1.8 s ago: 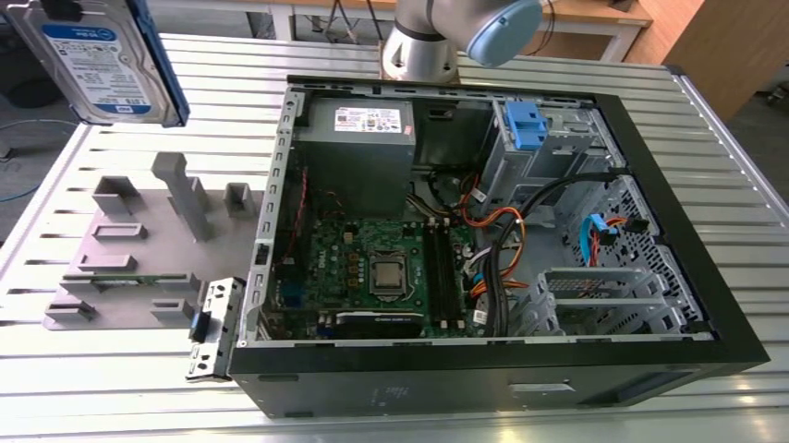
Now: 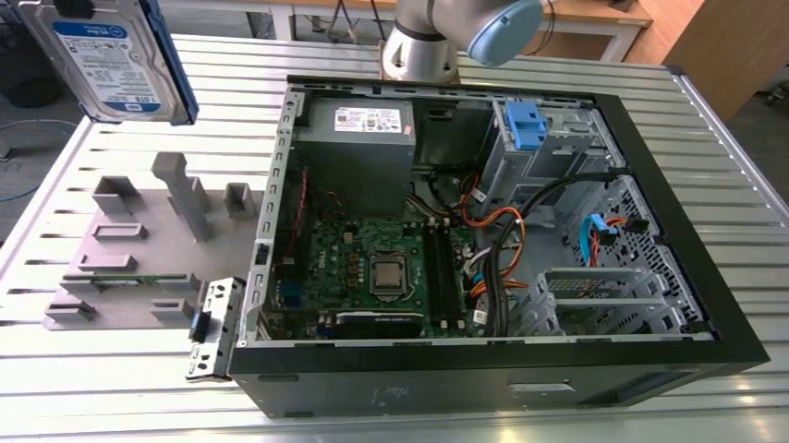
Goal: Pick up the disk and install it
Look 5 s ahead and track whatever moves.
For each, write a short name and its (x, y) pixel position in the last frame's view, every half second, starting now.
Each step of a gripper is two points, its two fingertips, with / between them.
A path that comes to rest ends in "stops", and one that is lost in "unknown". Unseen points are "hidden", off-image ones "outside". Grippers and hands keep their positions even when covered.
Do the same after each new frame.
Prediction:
hard disk in blue caddy: (110, 62) (105, 51) (100, 41) (98, 35) (97, 32) (100, 32) (103, 32) (109, 32) (116, 32) (122, 32) (128, 32)
gripper: outside/(80, 14) outside/(73, 0) outside outside outside outside outside outside outside outside outside

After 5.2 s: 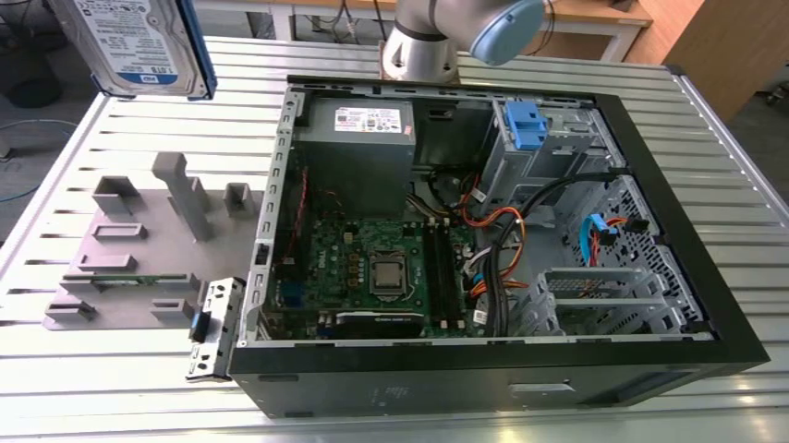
hard disk in blue caddy: (131, 32) (138, 33) (144, 33) (150, 33) (157, 34) (163, 34) (169, 34) (176, 34) (182, 34) (189, 35) (195, 36)

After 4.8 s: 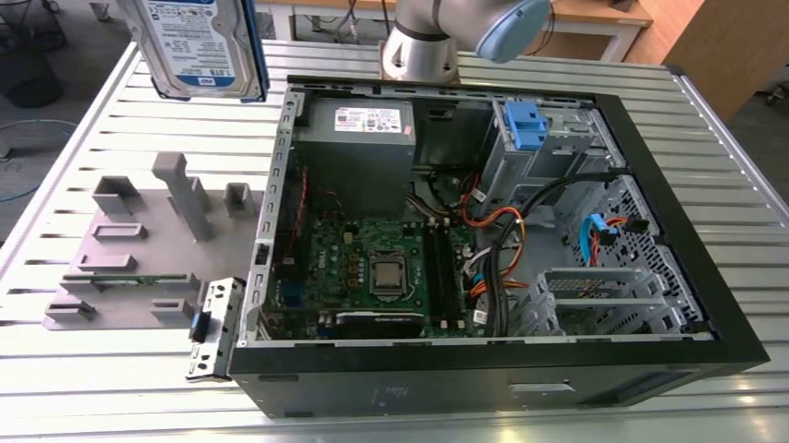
hard disk in blue caddy: (192, 36) (200, 36) (203, 36) (205, 36) (205, 36) (211, 36) (218, 36) (226, 37) (234, 37) (242, 38) (250, 38)

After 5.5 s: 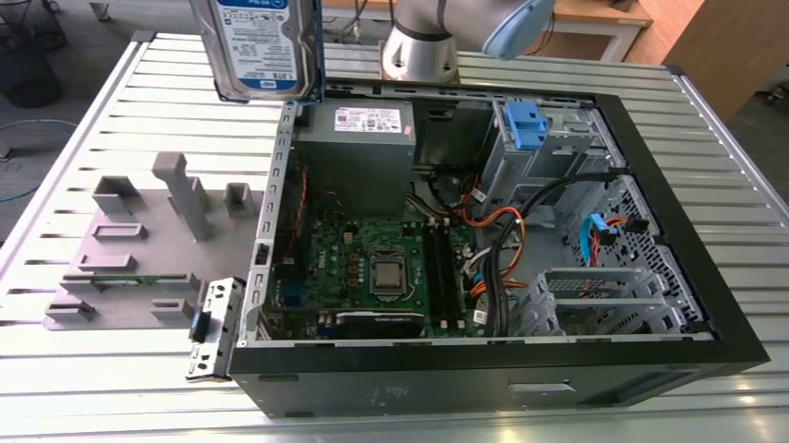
hard disk in blue caddy: (258, 38) (266, 38) (274, 38) (282, 39) (289, 39) (297, 39) (303, 39) (309, 40) stops

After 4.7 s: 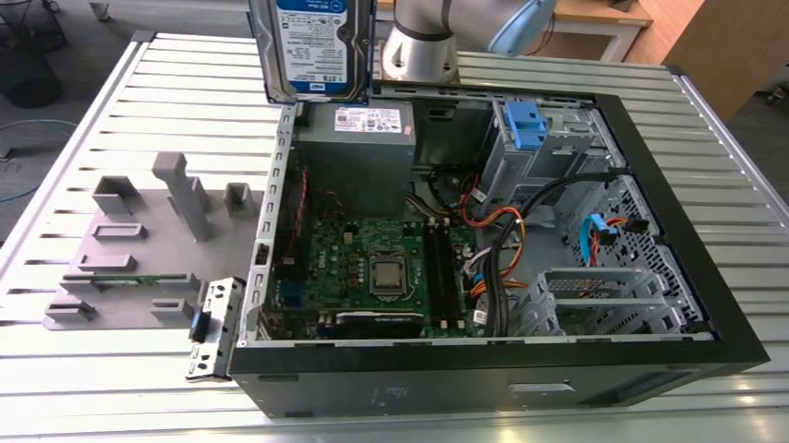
hard disk in blue caddy: (313, 41) (316, 41) (321, 41) (329, 41) (336, 41) (341, 42) (346, 42) (350, 42) (354, 42) (358, 43) (362, 43)

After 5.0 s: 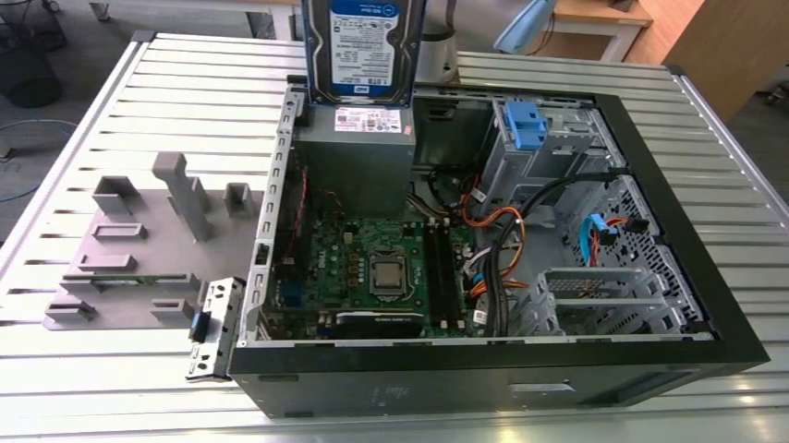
hard disk in blue caddy: (362, 43) (365, 43) (367, 43) (371, 43) (378, 44) (384, 44) (391, 45) (397, 46) (401, 46) (404, 46) (408, 46)

